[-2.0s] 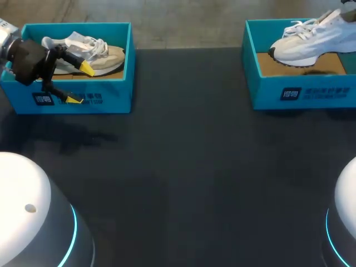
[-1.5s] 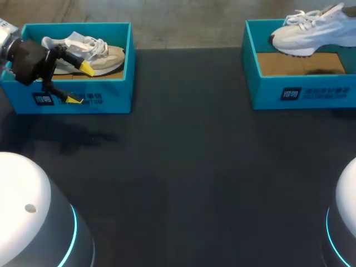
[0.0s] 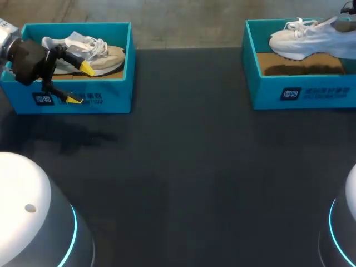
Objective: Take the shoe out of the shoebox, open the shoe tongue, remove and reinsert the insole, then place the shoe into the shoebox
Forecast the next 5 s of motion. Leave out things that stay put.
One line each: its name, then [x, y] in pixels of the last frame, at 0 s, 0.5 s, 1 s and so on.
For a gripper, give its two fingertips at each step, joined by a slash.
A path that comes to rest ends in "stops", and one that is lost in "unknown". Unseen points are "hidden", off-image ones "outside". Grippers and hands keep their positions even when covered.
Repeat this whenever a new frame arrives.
white and beige sneaker: [320, 41] [315, 51] [312, 58] [309, 60] [308, 61] [307, 57] [309, 53] [311, 53] [314, 58] [315, 63] [314, 68]
robot's right gripper: outside outside outside [353, 61]/outside [350, 62]/[354, 62] [350, 58]/[353, 57] [353, 51]/outside outside outside outside outside

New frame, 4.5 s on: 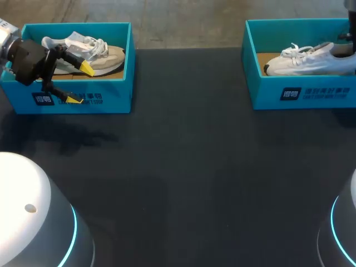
white and beige sneaker: [315, 63] [314, 68] [313, 73] [312, 76] stops
robot's right gripper: outside outside outside [353, 78]/outside [352, 80]/[355, 80] [349, 81]/outside [349, 67]/outside outside outside outside outside

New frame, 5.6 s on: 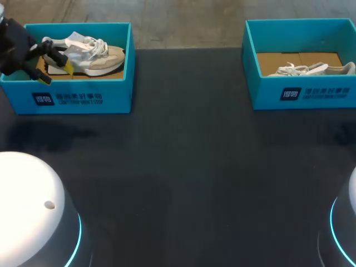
robot's left gripper: [71, 73]/[51, 82] [55, 57]/[33, 63] [46, 46]/[23, 50] [46, 44]/[23, 48] [38, 41]/[15, 42] [43, 38]/[20, 37] [48, 40]/[31, 38] [52, 44]/[37, 43] [54, 50]/[40, 49] [52, 54]/[41, 54] [48, 56]/[44, 55]

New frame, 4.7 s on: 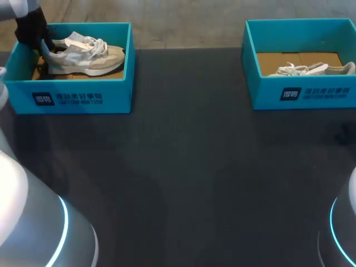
white and beige sneaker: [82, 56] [80, 53] [75, 41] [70, 27] [63, 14] [60, 10] [60, 11] [69, 13] [86, 22] [104, 34] [123, 48]
robot's left gripper: [51, 55]/[42, 55] [48, 55]/[44, 55] [43, 46]/[40, 45] [33, 27]/[29, 26] [21, 8]/[17, 8] [18, 7]/[14, 6] [19, 8]/[14, 7] [23, 13]/[19, 13] [42, 22]/[37, 21] [53, 36]/[48, 35] [74, 51]/[69, 50]

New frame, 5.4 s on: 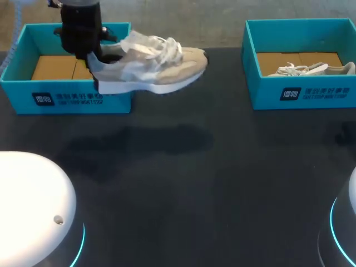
white and beige sneaker: [146, 66] [164, 82] [182, 99] [190, 118] [192, 141] [191, 155] [191, 165] stops
robot's left gripper: [94, 68]/[89, 67] [111, 83]/[106, 82] [127, 100]/[122, 100] [135, 117]/[129, 117] [139, 143]/[134, 143] [140, 159]/[135, 159] [141, 166]/[136, 166] [157, 161]/[132, 161] [152, 145]/[123, 155] [134, 141]/[111, 161] [128, 138]/[107, 163]

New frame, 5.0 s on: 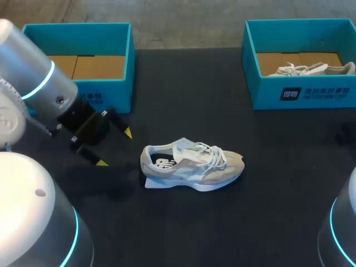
robot's left gripper: [128, 138]/[107, 163] [129, 141]/[111, 168] [123, 140]/[110, 167] [117, 146]/[110, 171] [110, 154]/[105, 178] [109, 153]/[106, 178] [124, 152]/[122, 176] [139, 152]/[139, 176] [148, 156]/[149, 180] [153, 156]/[155, 180] [155, 157]/[157, 181]

